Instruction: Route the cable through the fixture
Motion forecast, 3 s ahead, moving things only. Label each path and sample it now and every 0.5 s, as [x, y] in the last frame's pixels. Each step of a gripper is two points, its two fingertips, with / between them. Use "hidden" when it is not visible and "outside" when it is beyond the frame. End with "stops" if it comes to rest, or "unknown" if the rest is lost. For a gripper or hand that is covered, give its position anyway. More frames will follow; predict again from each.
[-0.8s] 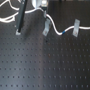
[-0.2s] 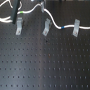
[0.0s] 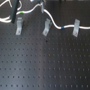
white cable with colored tape marks: [41, 6] [43, 11] [44, 13] [43, 12] [42, 11] [42, 14] [42, 15]
robot gripper: [42, 13]/[44, 11] [44, 17]/[45, 16] [45, 20]/[46, 18] [44, 19]/[45, 18] [43, 19]/[45, 17] [43, 21]/[45, 19] [43, 22]/[45, 21]

